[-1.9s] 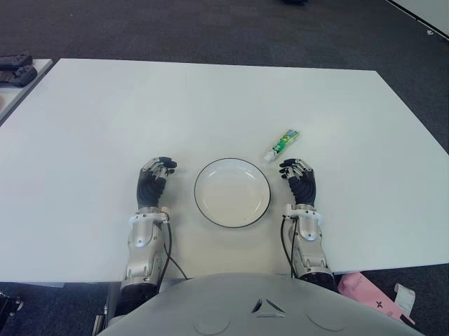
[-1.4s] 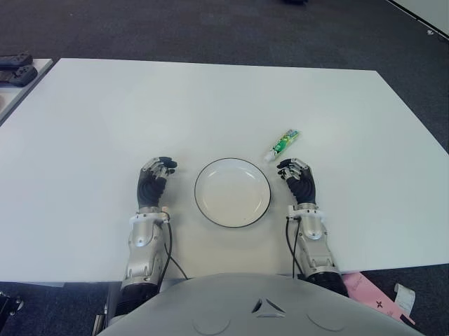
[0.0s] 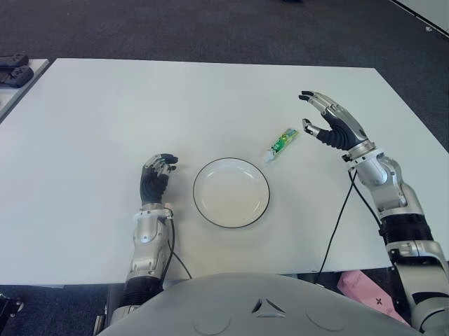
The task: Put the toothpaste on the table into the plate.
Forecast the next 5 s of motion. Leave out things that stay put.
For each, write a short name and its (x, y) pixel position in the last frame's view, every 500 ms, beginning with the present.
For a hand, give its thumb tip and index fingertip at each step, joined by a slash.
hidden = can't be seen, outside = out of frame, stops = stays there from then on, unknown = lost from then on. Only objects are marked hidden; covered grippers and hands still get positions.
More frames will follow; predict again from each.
left robot hand: (164, 161)/(177, 161) (165, 160)/(177, 160) (167, 160)/(180, 160) (166, 161)/(179, 161) (165, 162)/(179, 162) (164, 164)/(178, 164) (161, 167)/(175, 166) (157, 171)/(171, 170) (153, 175)/(168, 173) stops
right robot hand: (304, 120)/(299, 97) (298, 121)/(289, 100) (291, 130)/(279, 110) (291, 138)/(276, 120) (290, 145)/(274, 129) (288, 150)/(272, 136) (286, 153)/(272, 140) (285, 154)/(274, 143) (284, 154)/(275, 143) stops

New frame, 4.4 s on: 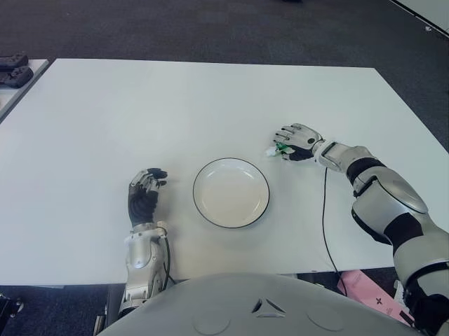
green toothpaste tube: (288, 146) (290, 147) (292, 148) (297, 147) (305, 144) (308, 143) (308, 143) (303, 139) (297, 133) (280, 121) (262, 127)
right robot hand: (282, 153)/(274, 141) (283, 153)/(277, 141) (284, 154)/(280, 140) (287, 152)/(282, 140) (292, 148)/(285, 138) (295, 143)/(288, 136) (295, 142)/(289, 136) (291, 136)/(285, 132) (286, 129)/(281, 125) (270, 120)/(263, 113) (252, 127)/(242, 119)

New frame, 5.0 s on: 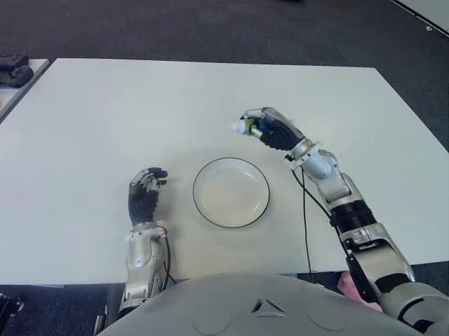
green toothpaste tube: (262, 127) (248, 143) (239, 155) (235, 165) (232, 179) (228, 193) (227, 198) stops
right robot hand: (252, 127)/(242, 119) (237, 150)/(224, 145) (229, 165)/(215, 162) (226, 176)/(212, 173) (228, 191)/(205, 169) (229, 205)/(198, 165) (232, 212)/(198, 161) (233, 202)/(209, 145) (238, 179)/(233, 128) (255, 158)/(260, 136) (272, 146)/(271, 143)

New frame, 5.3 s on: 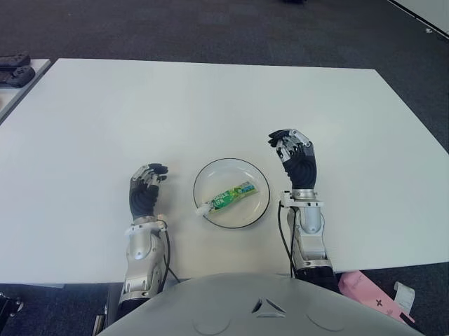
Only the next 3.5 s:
right robot hand: (279, 144)/(269, 144) (283, 150)/(274, 147) (288, 155)/(278, 152) (291, 160)/(281, 159) (293, 165)/(283, 165) (292, 168)/(283, 169) stops

